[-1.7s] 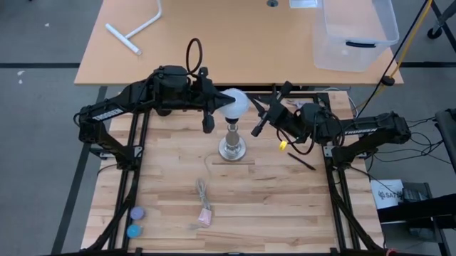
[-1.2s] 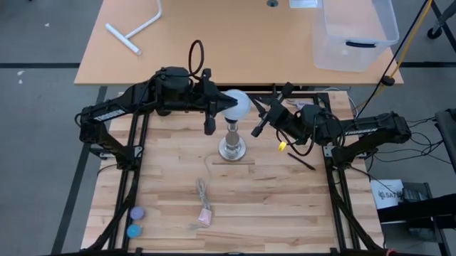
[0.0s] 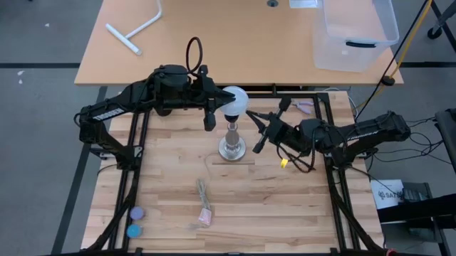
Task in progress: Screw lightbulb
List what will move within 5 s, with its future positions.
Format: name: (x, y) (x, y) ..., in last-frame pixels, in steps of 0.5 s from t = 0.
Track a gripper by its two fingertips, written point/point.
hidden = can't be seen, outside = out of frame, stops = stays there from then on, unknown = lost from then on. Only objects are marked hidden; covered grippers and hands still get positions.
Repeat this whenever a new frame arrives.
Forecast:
robot's left gripper: (235, 97)/(236, 100) (235, 97)/(236, 100) (236, 97)/(236, 100) (236, 98)/(237, 101) (236, 97)/(237, 100) (236, 97)/(237, 100) (237, 98)/(238, 101) (232, 95)/(232, 98) (228, 87)/(228, 88) (228, 94)/(228, 94) (229, 96)/(229, 96)
robot's right gripper: (247, 111)/(247, 111) (242, 132)/(245, 126) (226, 123)/(237, 110) (228, 116)/(241, 103) (226, 112)/(237, 100) (228, 110)/(234, 103) (227, 112)/(233, 105) stops

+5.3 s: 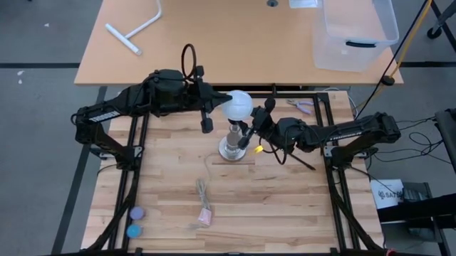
white light bulb: (237, 107) (235, 106) (234, 102) (233, 100) stops
robot's left gripper: (230, 96)/(230, 96) (228, 93)/(228, 93) (219, 88)/(219, 88) (217, 88)/(217, 88) (217, 89)/(217, 89) (217, 89)/(217, 89) (217, 89)/(217, 89) (216, 90)/(216, 90) (217, 89)/(217, 89) (225, 94)/(225, 95) (233, 98)/(233, 98)

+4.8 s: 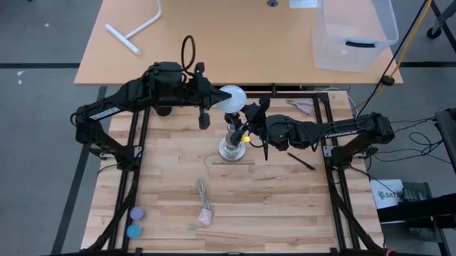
robot's right gripper: (226, 113)/(232, 107) (226, 114)/(231, 107) (223, 116)/(231, 106) (225, 117)/(233, 105) (232, 120)/(240, 107) (245, 120)/(252, 108) (255, 98)/(256, 98) (250, 92)/(250, 92) (247, 95)/(247, 95) (247, 100)/(247, 100) (249, 98)/(249, 98)

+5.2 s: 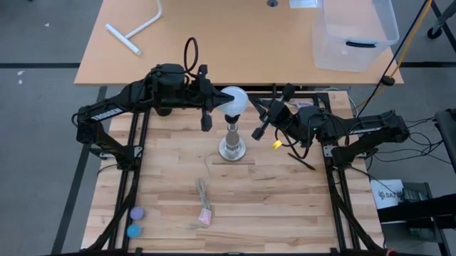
robot's left gripper: (234, 99)/(234, 99) (233, 96)/(233, 96) (218, 96)/(218, 96) (220, 104)/(220, 104) (221, 101)/(221, 101) (222, 98)/(222, 99) (223, 97)/(223, 98) (224, 100)/(224, 100) (211, 105)/(211, 105) (218, 112)/(218, 112) (214, 108)/(214, 108)

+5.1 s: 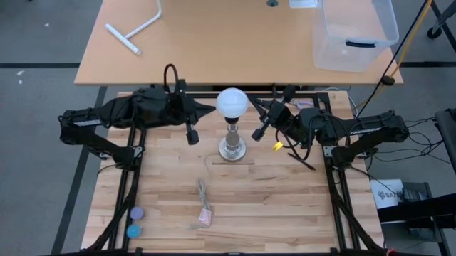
white light bulb: (232, 103) (229, 121) (225, 159) (222, 198) (227, 208) (231, 212) (231, 212) (228, 212) (223, 211) (220, 199) (221, 186)
robot's left gripper: (214, 107)/(214, 107) (201, 100)/(201, 100) (196, 117)/(196, 117) (174, 110)/(174, 110) (162, 107)/(162, 107) (183, 120)/(183, 120) (195, 135)/(195, 135) (198, 141)/(198, 141) (206, 150)/(206, 150) (206, 156)/(206, 156) (203, 160)/(203, 160)
robot's right gripper: (250, 99)/(250, 99) (250, 99)/(250, 99) (250, 100)/(250, 100) (264, 94)/(264, 94) (266, 91)/(266, 91) (261, 134)/(261, 134) (255, 188)/(255, 188) (244, 216)/(244, 216) (230, 221)/(230, 221) (222, 191)/(222, 191) (224, 184)/(224, 184)

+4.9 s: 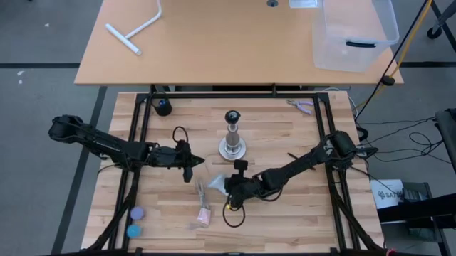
white light bulb: (222, 186) (219, 186) (221, 186) (231, 191) (238, 202) (239, 209) (236, 211) (230, 208) (219, 197) (201, 159) (195, 107)
robot's left gripper: (203, 160)/(203, 160) (204, 166)/(204, 166) (211, 175)/(211, 175) (217, 174)/(217, 174) (219, 169)/(219, 169) (219, 169)/(219, 169) (219, 168)/(219, 168) (219, 168)/(219, 168) (217, 161)/(217, 161) (189, 149)/(189, 149) (190, 151)/(190, 151)
robot's right gripper: (225, 181)/(225, 181) (224, 199)/(224, 199) (227, 191)/(227, 191) (231, 174)/(231, 174) (234, 190)/(234, 183) (251, 208)/(246, 196) (241, 213)/(236, 202) (234, 209)/(232, 202) (222, 196)/(220, 188) (199, 158)/(200, 150) (199, 99)/(204, 90)

